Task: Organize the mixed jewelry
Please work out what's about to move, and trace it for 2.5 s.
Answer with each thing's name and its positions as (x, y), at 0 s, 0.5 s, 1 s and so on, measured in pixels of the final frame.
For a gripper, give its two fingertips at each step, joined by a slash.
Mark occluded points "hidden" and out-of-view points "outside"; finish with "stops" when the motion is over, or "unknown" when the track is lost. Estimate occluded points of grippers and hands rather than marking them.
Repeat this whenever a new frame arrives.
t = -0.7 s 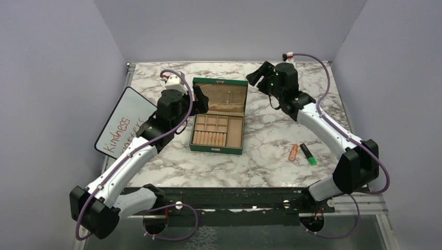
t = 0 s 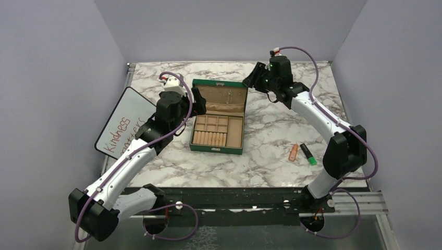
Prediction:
green jewelry box: (218, 117) (218, 122) (217, 127) (217, 131) stops
robot's left gripper: (184, 102)/(205, 100) (177, 102)/(198, 99) (180, 114)/(199, 109) (186, 132)/(199, 128) (190, 134)/(197, 132) (182, 124)/(196, 122)
robot's right gripper: (243, 83)/(251, 86) (242, 98)/(248, 99) (244, 132)/(251, 134) (240, 136)/(248, 137) (238, 140)/(244, 140) (247, 121)/(255, 122)

